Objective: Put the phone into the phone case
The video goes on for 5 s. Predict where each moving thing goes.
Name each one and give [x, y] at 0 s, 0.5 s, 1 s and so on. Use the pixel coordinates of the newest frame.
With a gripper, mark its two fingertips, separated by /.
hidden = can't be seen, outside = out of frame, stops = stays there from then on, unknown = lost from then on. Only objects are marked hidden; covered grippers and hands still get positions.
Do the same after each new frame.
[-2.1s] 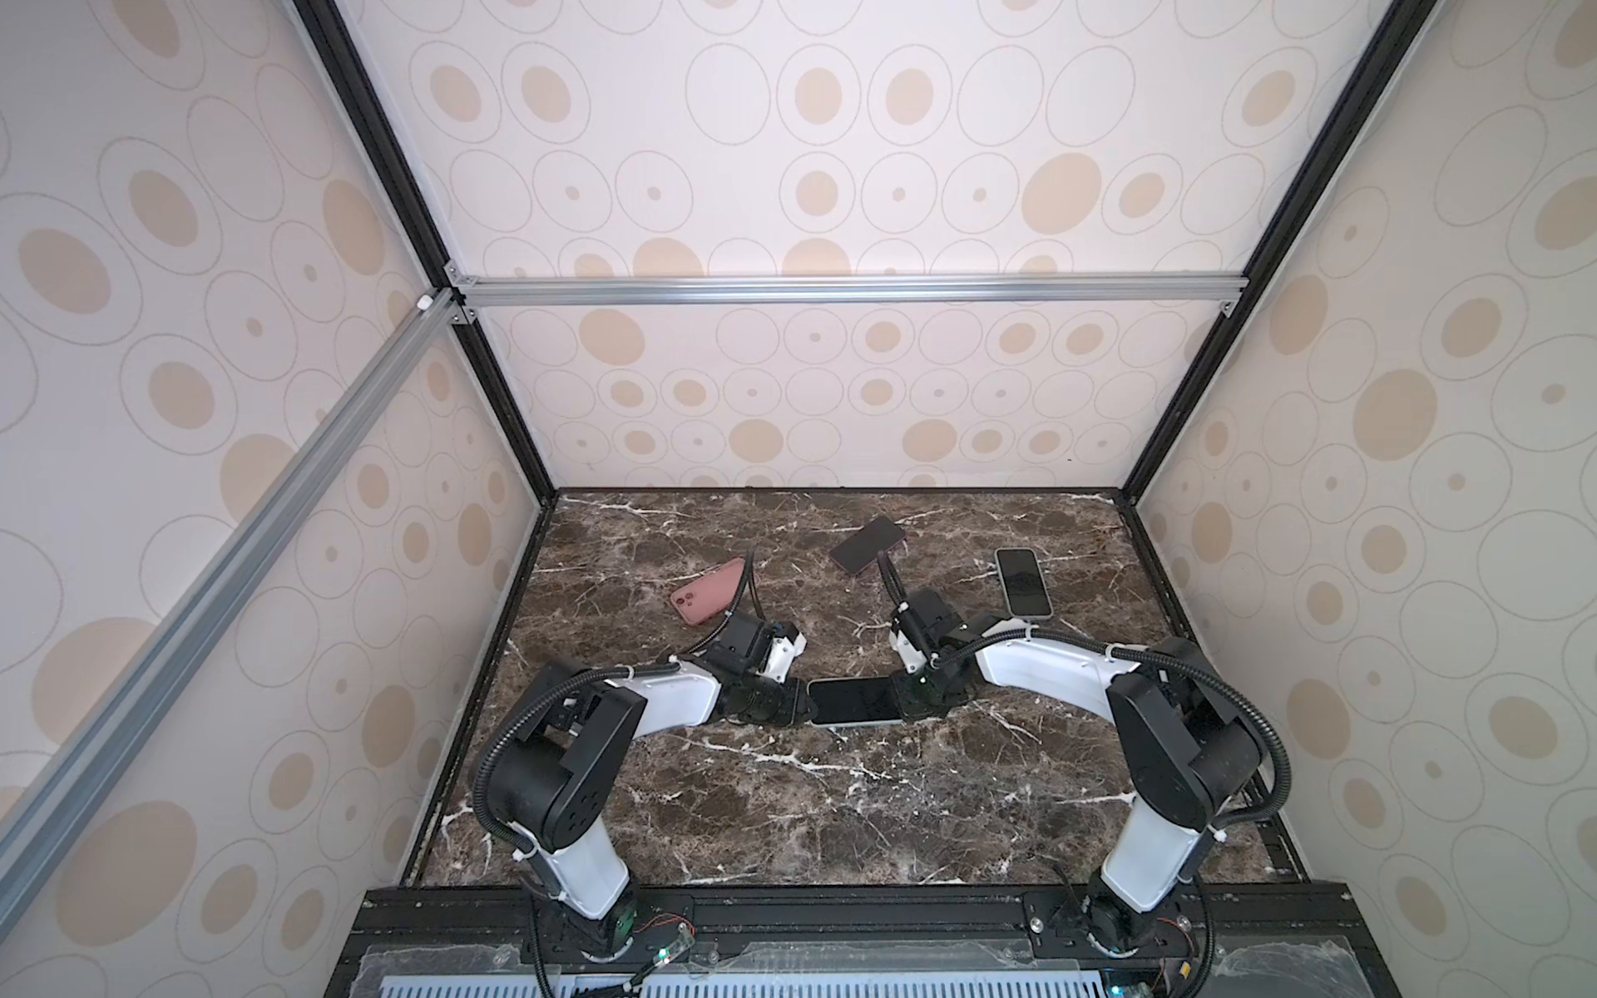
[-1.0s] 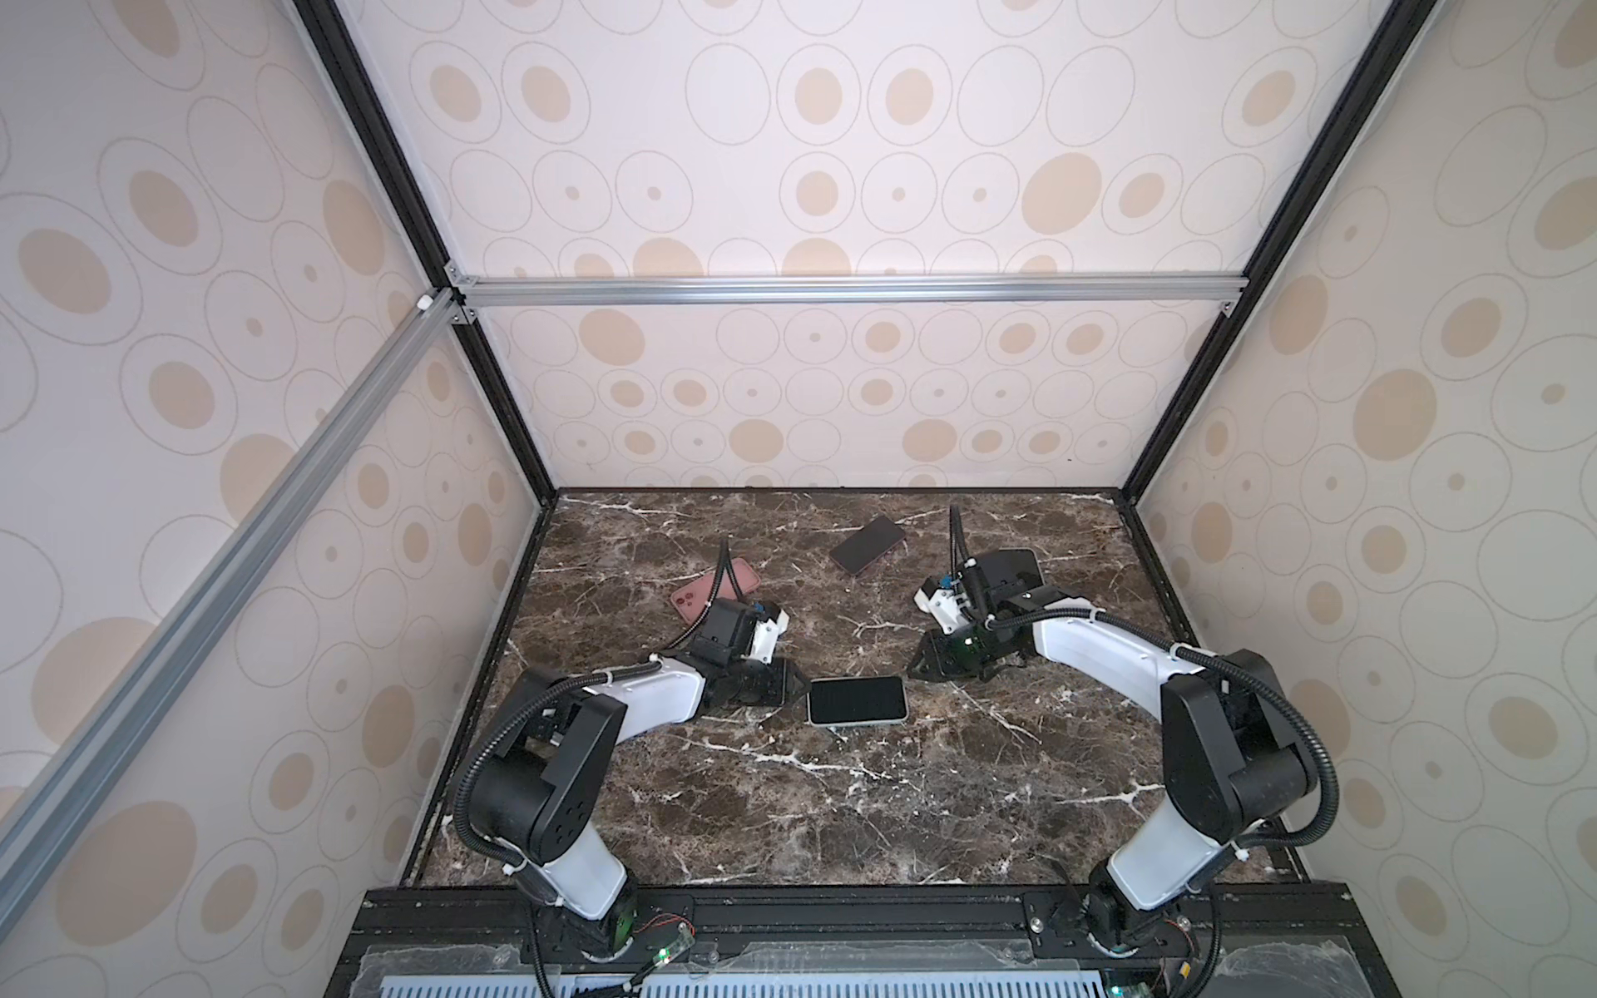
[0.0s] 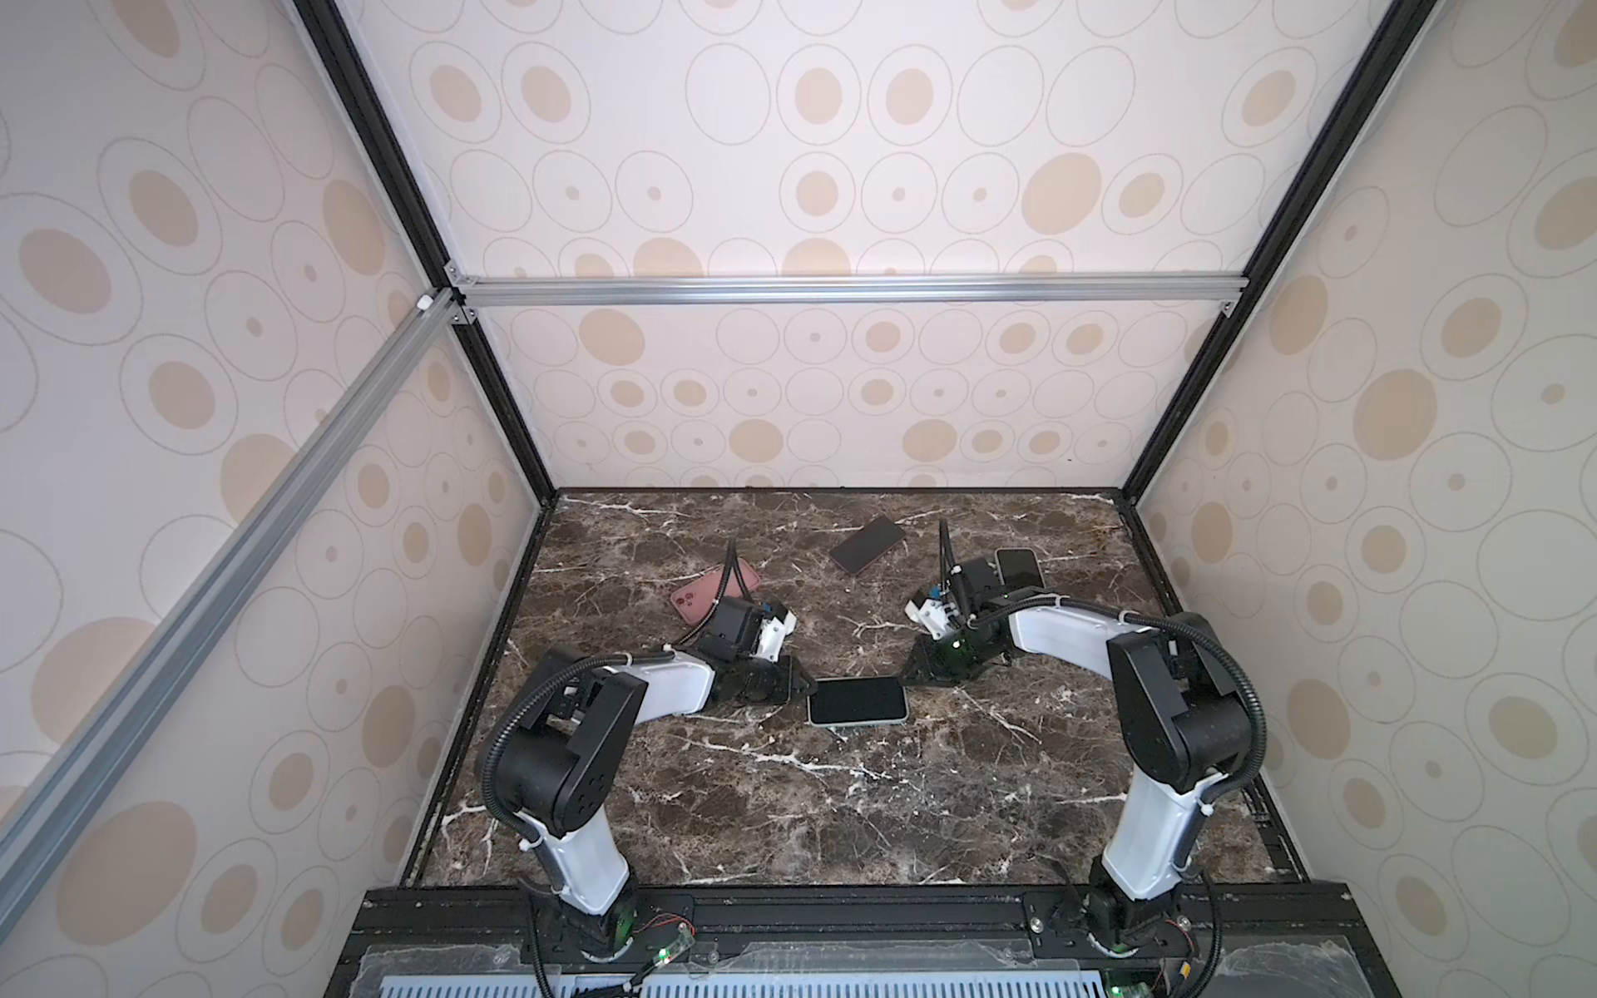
robot's left gripper: [804, 687]/[815, 686] [806, 687]/[816, 686] [805, 689]/[813, 688] [805, 689]/[812, 688] [805, 689]/[812, 688] [805, 689]/[812, 689] [803, 688]/[810, 687] [791, 678]/[803, 678] [766, 672]/[783, 671] [722, 665]/[763, 662] [695, 663]/[753, 661]
robot's right gripper: [901, 682]/[908, 682] [898, 684]/[905, 685] [893, 682]/[898, 682] [892, 684]/[897, 684] [892, 687]/[898, 686] [891, 689]/[897, 688] [889, 690]/[894, 689] [886, 690]/[897, 687] [876, 684]/[894, 676] [858, 718]/[893, 680] [850, 723]/[864, 670]

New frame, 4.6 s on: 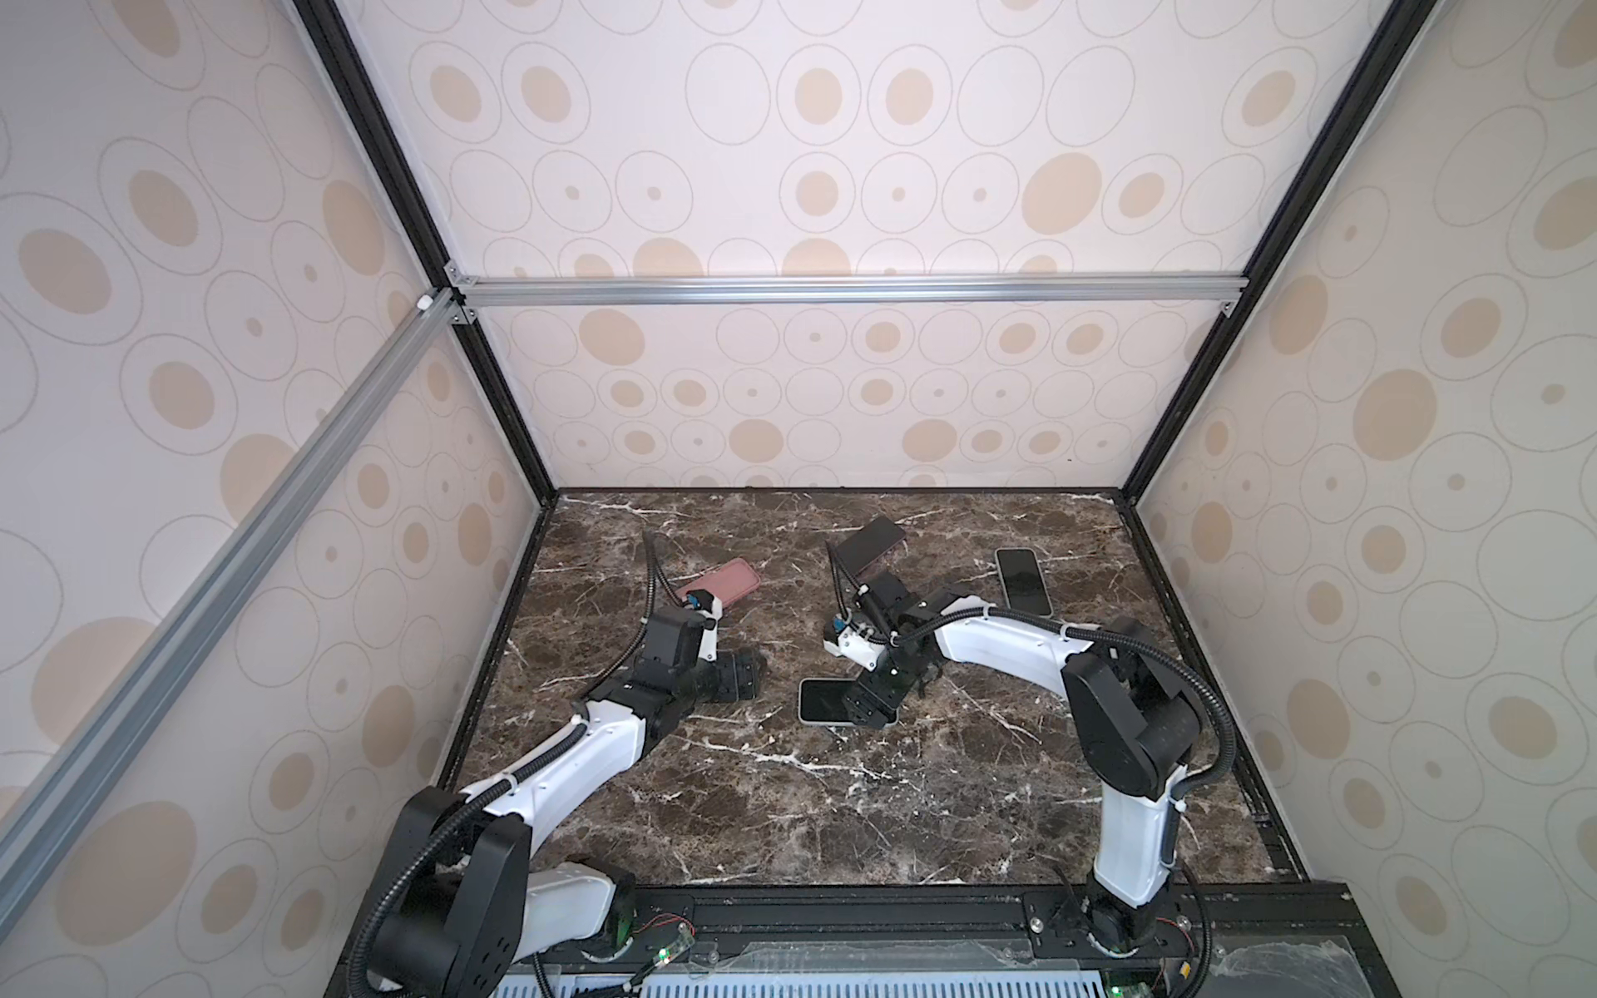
phone in light-coloured case: [848, 701] [848, 701] [848, 701] [850, 701] [878, 665] [922, 610] [955, 587] [968, 582] stops
robot's left gripper: [714, 666]/[763, 663] [690, 665]/[749, 662] [674, 674]/[735, 669] [672, 670]/[733, 665] [681, 672]/[739, 667] [685, 669]/[744, 666] [682, 663]/[742, 660] [673, 660]/[734, 655] [667, 664]/[729, 657] stops
robot's right gripper: [855, 721]/[886, 678] [850, 726]/[862, 672] [848, 727]/[852, 673] [848, 720]/[855, 678] [862, 685]/[890, 658] [901, 616]/[941, 604] [933, 584]/[975, 581] [949, 580]/[988, 580] [954, 584]/[993, 585] stops

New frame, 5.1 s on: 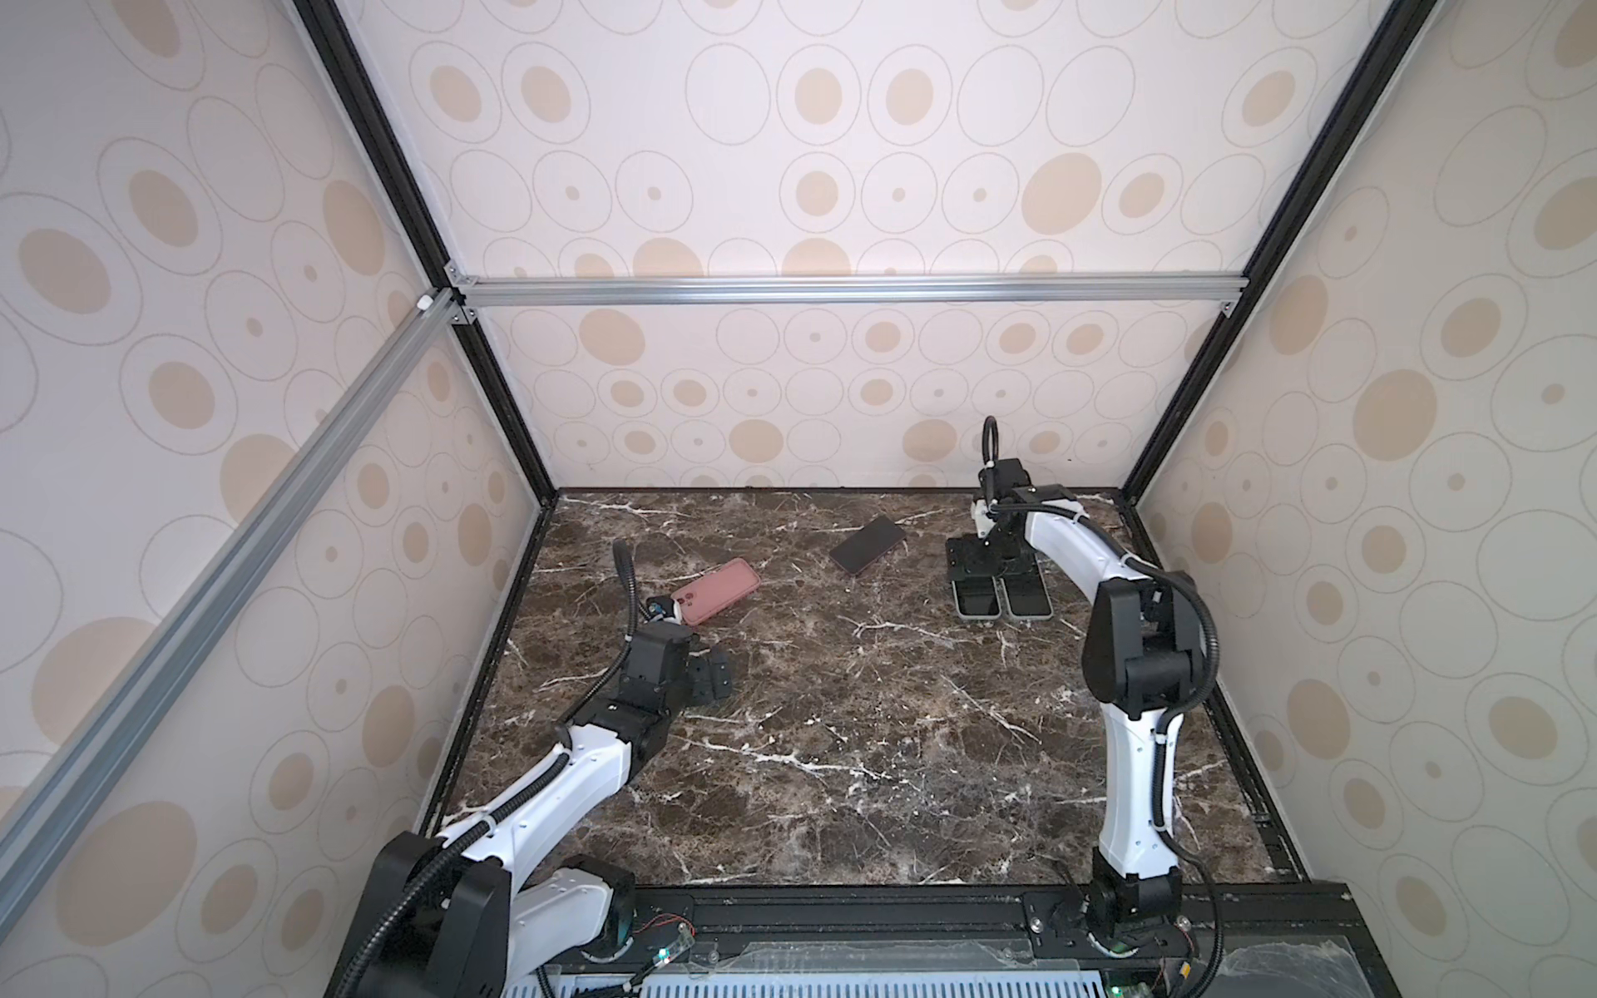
pink phone case: [714, 591] [714, 591] [714, 591] [714, 591] [722, 599] [741, 610] [779, 649] [803, 694] [821, 729] stops
robot's left gripper: [658, 665]/[721, 656] [654, 618]/[709, 604] [657, 614]/[693, 600] [667, 615]/[687, 607] [675, 612]/[678, 611] [697, 618]/[699, 618] [732, 650]/[734, 650] [752, 696]/[754, 696] [768, 729]/[771, 729] [773, 732]/[787, 731] [757, 719]/[802, 718]
robot's right gripper: [951, 575]/[1004, 574] [951, 601]/[1001, 590] [928, 661]/[972, 642] [921, 663]/[965, 642] [921, 664]/[966, 641] [928, 660]/[974, 637] stops

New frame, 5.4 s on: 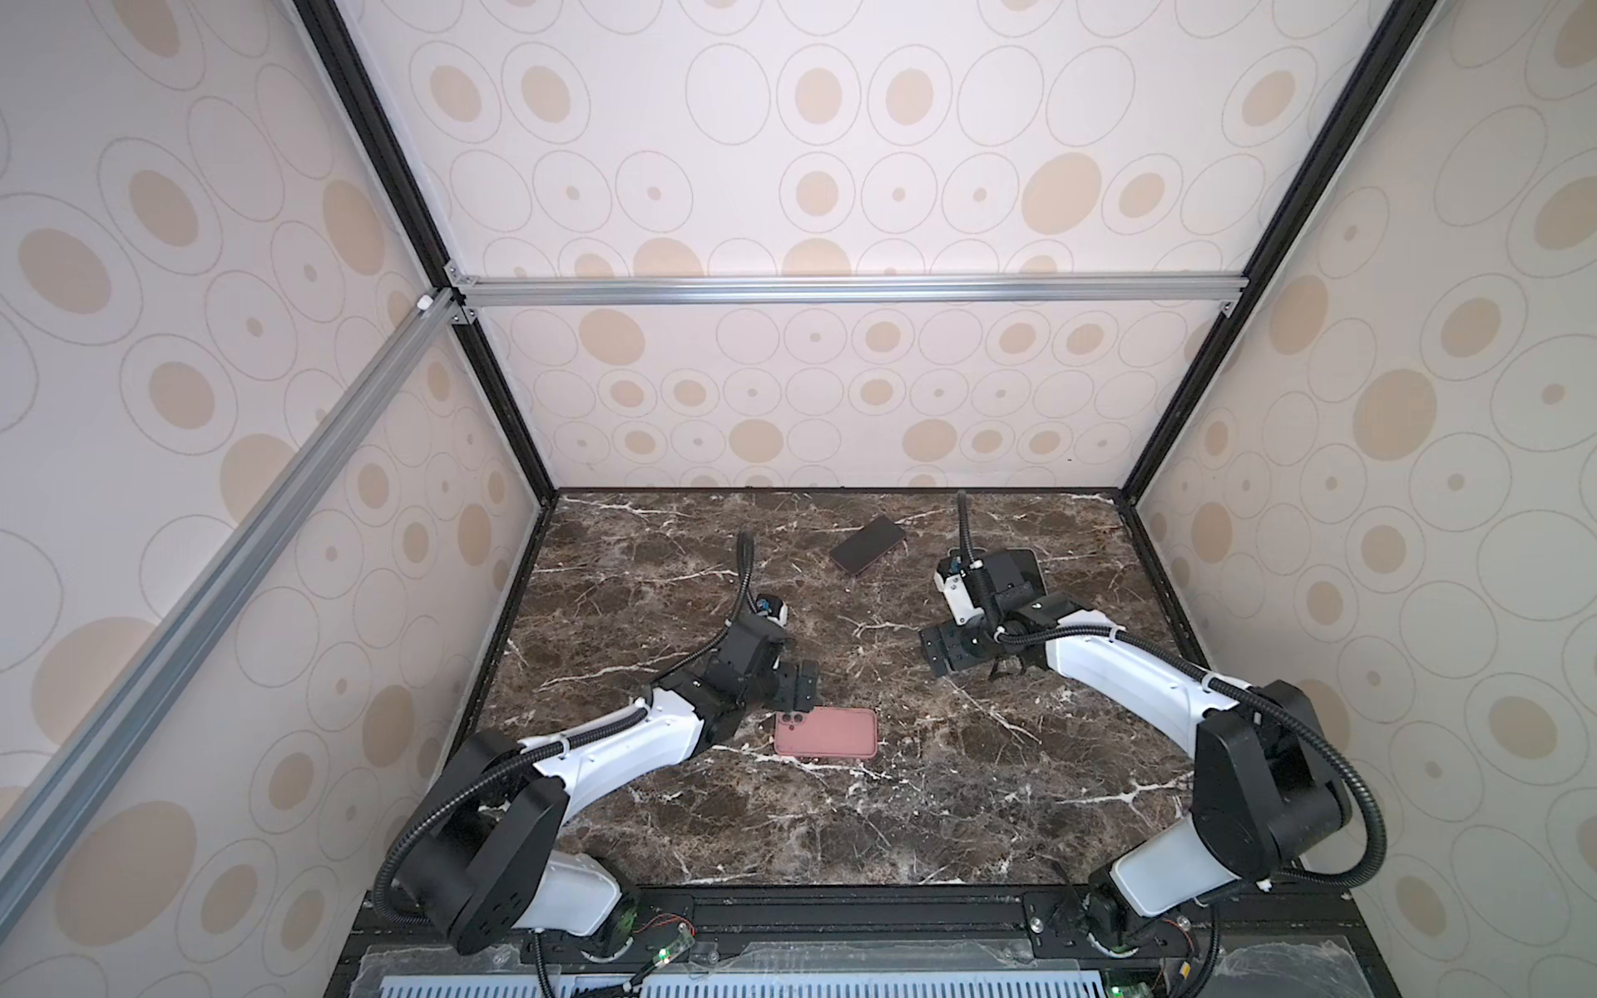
bare black phone: [866, 544] [866, 544] [866, 544] [866, 544] [866, 544] [866, 544] [866, 544] [864, 544] [859, 556] [846, 593] [850, 624]
robot's left gripper: [752, 661]/[813, 672] [771, 608]/[824, 626] [806, 577]/[850, 599] [813, 556]/[855, 576] [822, 539]/[862, 561] [830, 540]/[866, 567] [832, 541]/[867, 567] [834, 546]/[862, 565] [829, 554]/[857, 572] [806, 609]/[837, 626] [811, 609]/[842, 623]
robot's right gripper: [925, 652]/[980, 633] [929, 646]/[985, 627] [931, 648]/[987, 628] [936, 652]/[992, 632] [941, 654]/[998, 634] [943, 656]/[1001, 636] [947, 653]/[1005, 633] [947, 655]/[1006, 634] [947, 655]/[1005, 634] [932, 659]/[984, 644] [901, 646]/[942, 645]

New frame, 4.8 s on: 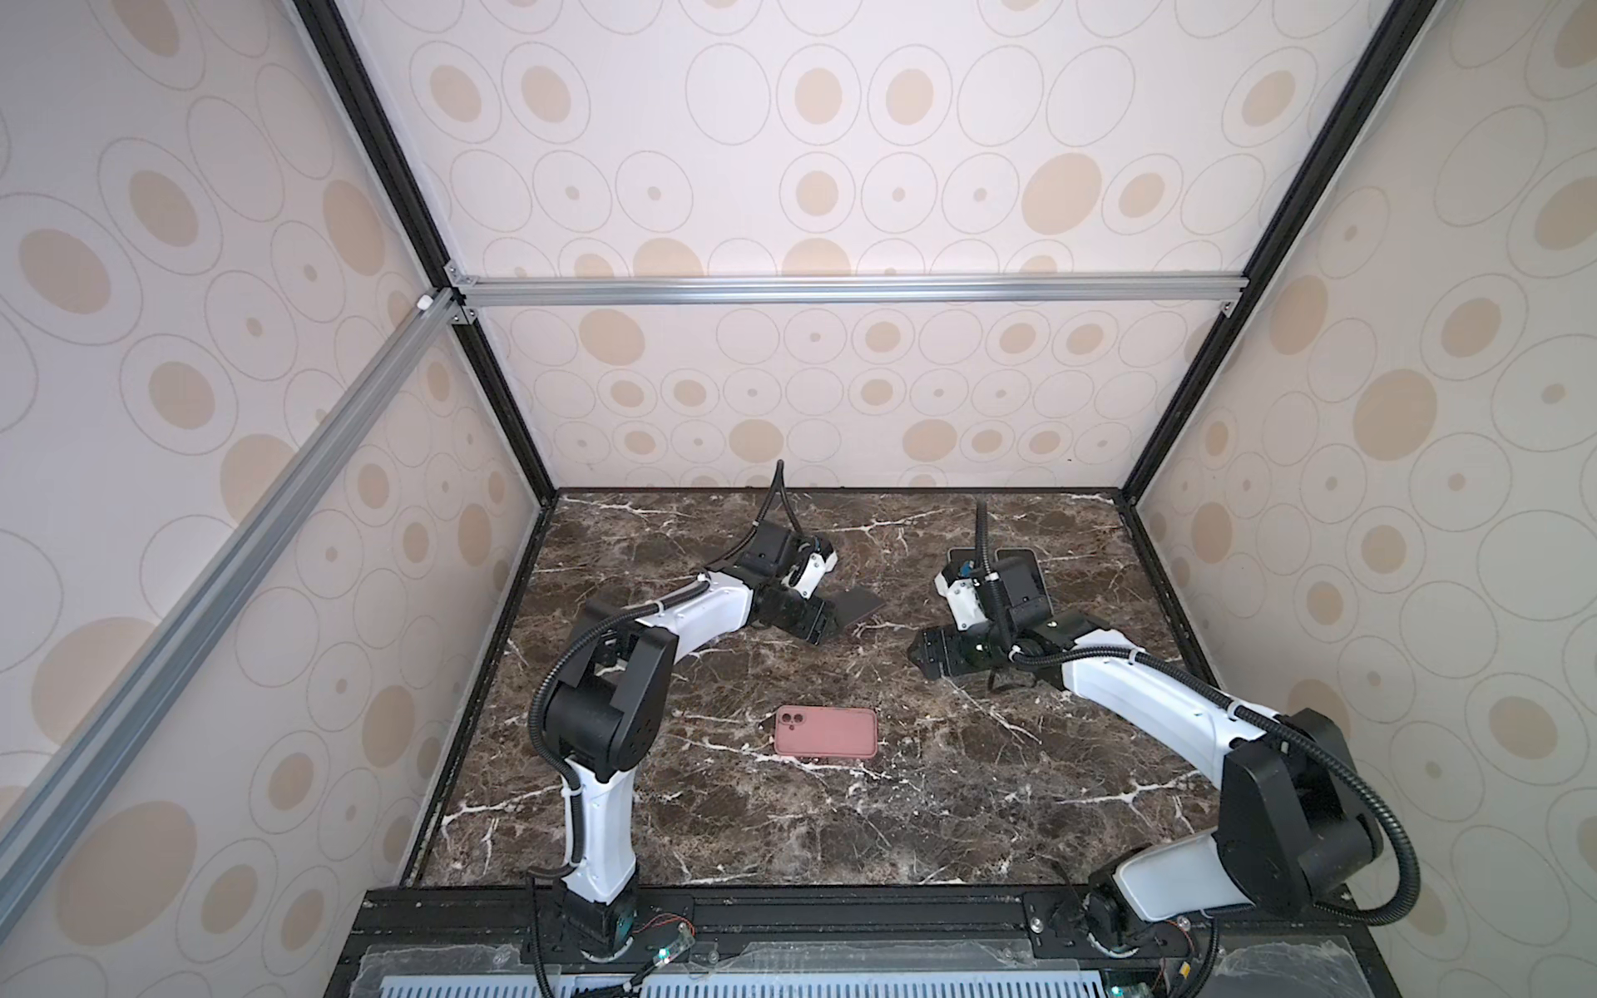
bare black phone: [843, 614] [861, 639] [861, 639] [861, 639] [861, 639] [860, 640] [858, 641] [861, 644] [870, 637] [881, 631] [891, 625]
robot's left gripper: [809, 612]/[840, 628] [819, 633]/[832, 639] [827, 613]/[880, 637] [828, 633]/[881, 652] [836, 633]/[882, 649] [837, 633]/[878, 648] [838, 634]/[876, 648] [840, 635]/[877, 652] [852, 611]/[890, 630] [862, 625]/[898, 646] [873, 617]/[908, 639]
robot's right gripper: [910, 654]/[957, 646] [897, 647]/[937, 650] [919, 632]/[971, 631] [947, 634]/[1007, 630] [950, 634]/[1011, 629] [951, 634]/[1013, 629] [954, 634]/[1016, 629] [951, 641]/[1003, 638] [940, 655]/[984, 656] [920, 619]/[945, 626] [913, 613]/[927, 619]

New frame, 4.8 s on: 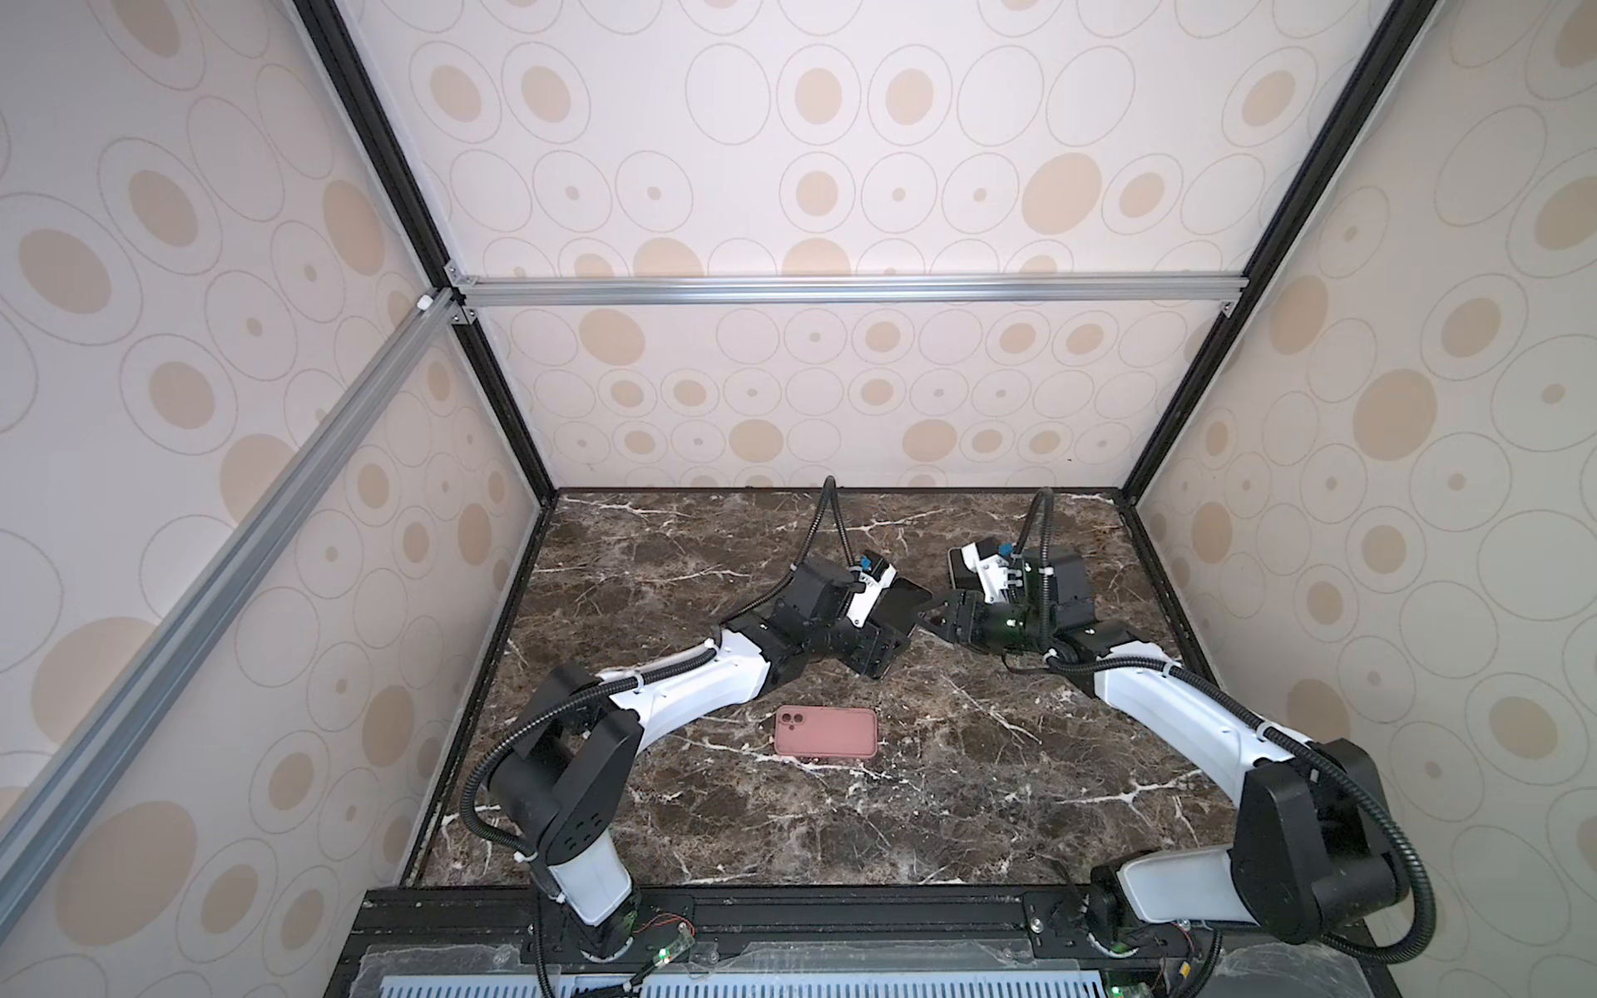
bare black phone: [888, 626] [896, 624] [899, 626] [904, 632] [908, 641] [901, 679] [888, 694] [888, 689] [888, 689] [878, 686] [883, 701]
robot's left gripper: [870, 619]/[905, 640] [880, 615]/[914, 636] [883, 619]/[916, 640] [882, 613]/[927, 645] [879, 602]/[917, 630] [859, 603]/[874, 620] [872, 640]/[869, 638] [856, 608]/[853, 608] [824, 586]/[851, 599] [845, 621]/[862, 637] [844, 605]/[863, 622]
robot's right gripper: [912, 614]/[931, 623] [910, 612]/[920, 617] [911, 612]/[915, 614] [916, 613]/[920, 615] [916, 623]/[919, 623] [905, 660]/[907, 659] [891, 671]/[891, 669] [892, 670]/[893, 668] [892, 668]/[893, 666] [882, 667]/[882, 664] [884, 680]/[884, 678]

